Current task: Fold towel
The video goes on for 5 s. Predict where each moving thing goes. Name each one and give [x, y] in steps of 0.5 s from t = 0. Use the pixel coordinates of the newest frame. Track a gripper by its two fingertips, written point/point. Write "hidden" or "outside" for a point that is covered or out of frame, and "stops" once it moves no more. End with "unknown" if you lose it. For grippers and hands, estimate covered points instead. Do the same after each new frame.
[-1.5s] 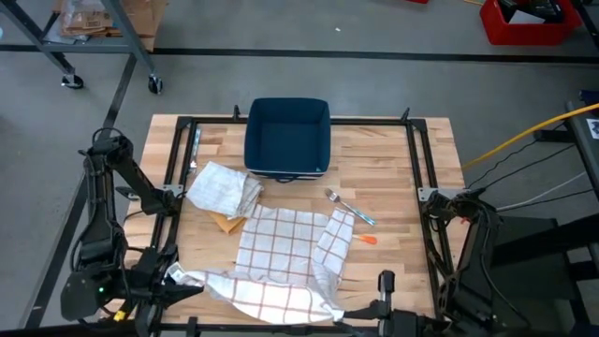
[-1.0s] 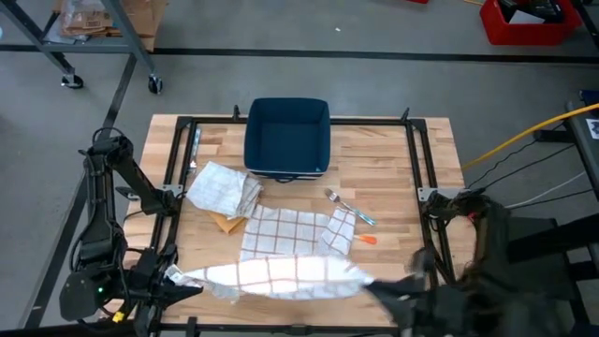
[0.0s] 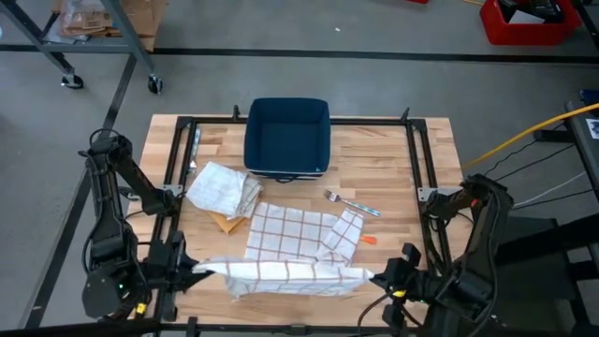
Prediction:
white checkered towel: [296, 254] [291, 263] [286, 272] [283, 267] [281, 224] [289, 187] [293, 207] [294, 243] [288, 285] [279, 253] [278, 177]
fork with blue handle: [352, 203] [352, 203] [352, 203] [352, 203] [352, 203] [352, 203] hidden hidden [354, 218] stops
robot's left gripper: [216, 270]/[216, 270] [213, 269]/[213, 269] [183, 272]/[183, 272] [174, 273]/[174, 273] [185, 178]/[185, 178] [154, 92]/[154, 92] [175, 123]/[175, 123] [200, 271]/[200, 271] [217, 303]/[217, 303] [200, 181]/[200, 181] [165, 111]/[165, 111]
robot's right gripper: [369, 278]/[369, 277] [355, 306]/[355, 306] [382, 331]/[382, 330] [401, 329]/[401, 329] [387, 230]/[387, 230] [433, 137]/[433, 137] [448, 137]/[448, 137] [400, 275]/[400, 275] [403, 322]/[403, 322] [384, 240]/[384, 239] [429, 140]/[429, 140]

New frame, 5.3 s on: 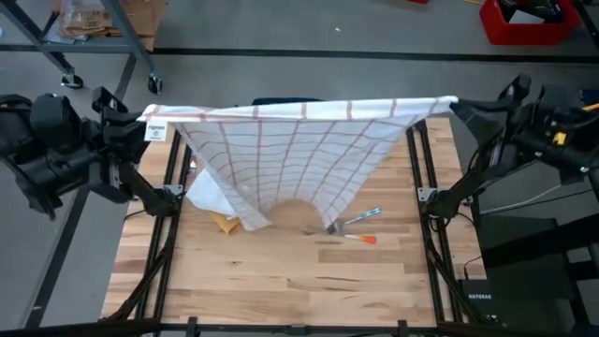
white checkered towel: [290, 150] [298, 146] [299, 189] [296, 222] [293, 230] [301, 179] [300, 187] [286, 259] [277, 281] [284, 249] [293, 204]
robot's left gripper: [166, 112]/[166, 112] [179, 101]/[179, 101] [195, 173]/[195, 173] [219, 276]/[219, 276] [214, 223]/[214, 223] [205, 137]/[205, 137] [177, 187]/[177, 187] [130, 274]/[130, 274] [137, 260]/[137, 260] [194, 188]/[194, 188] [207, 135]/[207, 135]
robot's right gripper: [448, 105]/[448, 105] [459, 85]/[460, 85] [448, 111]/[448, 111] [413, 194]/[413, 193] [422, 154]/[422, 154] [452, 95]/[452, 95] [474, 132]/[474, 132] [463, 215]/[463, 215] [444, 220]/[444, 220] [420, 178]/[420, 178] [420, 151]/[420, 151]

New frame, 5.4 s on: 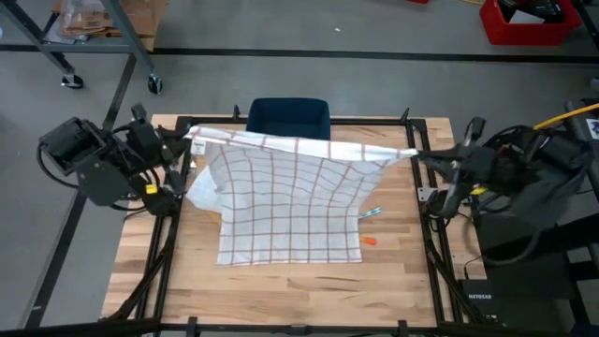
white checkered towel: [294, 194] [289, 215] [285, 226] [283, 237] [285, 256] [288, 260] [289, 250] [288, 248] stops
robot's left gripper: [204, 132]/[204, 132] [217, 167]/[217, 167] [210, 230]/[210, 230] [201, 287]/[201, 287] [203, 317]/[203, 317] outside [205, 303]/[205, 303] [207, 271]/[207, 271] [207, 251]/[207, 251] [212, 237]/[212, 237] [212, 226]/[216, 229]
robot's right gripper: [412, 153]/[412, 153] [384, 172]/[384, 171] [378, 219]/[378, 219] [373, 266]/[373, 266] [378, 290]/[378, 290] [383, 280]/[383, 280] [379, 262]/[379, 262] [368, 233]/[368, 233] [358, 213]/[358, 213] [358, 211]/[359, 211] [356, 204]/[357, 198]

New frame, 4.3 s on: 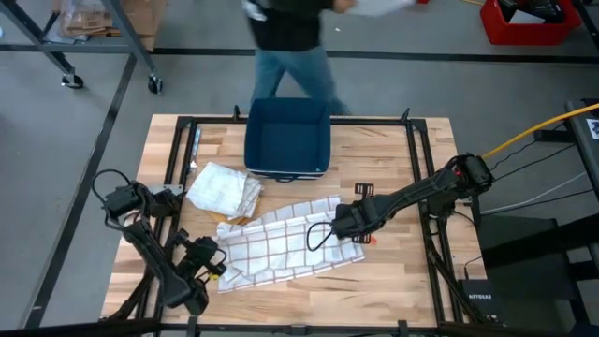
robot's left gripper: [209, 240]/[209, 240] [213, 232]/[215, 234] [211, 220]/[219, 224] [213, 216]/[216, 218] [205, 216]/[206, 217] [205, 212]/[205, 212] [207, 214]/[207, 214] [210, 219]/[211, 219] stops
robot's right gripper: [358, 210]/[358, 210] [357, 205]/[358, 202] [354, 200]/[355, 191] [356, 192]/[357, 189] [359, 193]/[359, 192] [348, 203]/[348, 202] [310, 215]/[311, 214] [291, 241]/[291, 240] [280, 242]/[281, 241] [279, 216]/[279, 215] [276, 198]/[277, 197]

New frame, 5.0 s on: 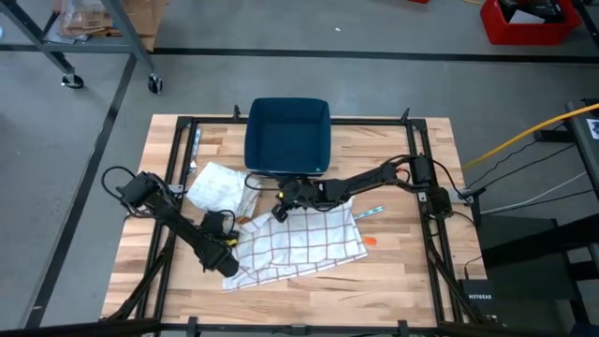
white checkered towel: [291, 243] [290, 243] [290, 242] [289, 242] [290, 240] [291, 242] [291, 242] [293, 242] [302, 244] [313, 245] [315, 245]
fork with blue handle: [356, 217] [356, 217] [356, 217] [356, 217] [357, 216] [358, 215] [358, 215] [358, 215] [360, 211] [363, 205] [363, 204]
robot's left gripper: [211, 223]/[211, 223] [202, 211]/[202, 211] [230, 264]/[230, 264] [239, 279]/[239, 279] [229, 286]/[229, 286] [219, 297]/[219, 297] [235, 269]/[235, 269] [233, 240]/[233, 240] [232, 248]/[232, 248] [240, 277]/[240, 277] [249, 287]/[249, 287]
robot's right gripper: [276, 198]/[277, 197] [266, 212]/[267, 211] [283, 239]/[283, 238] [308, 259]/[308, 259] [326, 248]/[326, 248] [325, 251]/[326, 251] [316, 250]/[316, 249] [328, 247]/[328, 246] [335, 244]/[335, 244] [353, 230]/[353, 230] [347, 235]/[347, 235]

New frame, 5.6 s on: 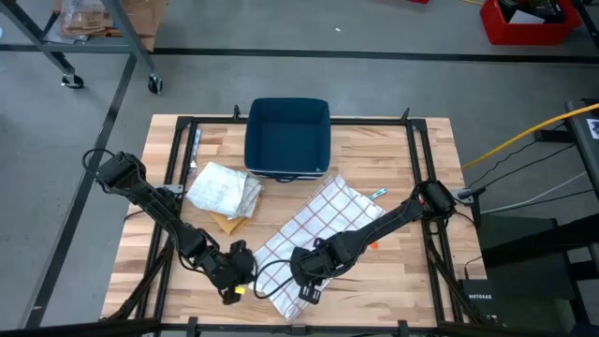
white checkered towel: [315, 245] [315, 245] [315, 245] [315, 245] [316, 245] [316, 245] [317, 246] [322, 242] [327, 239] [331, 236] [332, 235]
robot's left gripper: [255, 281]/[255, 281] [253, 281]/[251, 287] [253, 273]/[244, 284] [255, 272]/[246, 282] [257, 273]/[248, 281] [260, 270]/[256, 274] [257, 271]/[257, 271] [260, 276]/[260, 276] [283, 256]/[282, 257] [300, 238]/[300, 238] [312, 231]/[312, 231]
robot's right gripper: [306, 276]/[306, 276] [297, 299]/[299, 293] [305, 319]/[306, 306] [300, 312]/[301, 299] [297, 306]/[299, 294] [296, 303]/[297, 297] [291, 307]/[291, 307] [285, 312]/[285, 311] [269, 312]/[269, 312] [259, 315]/[259, 315] [255, 316]/[255, 316]

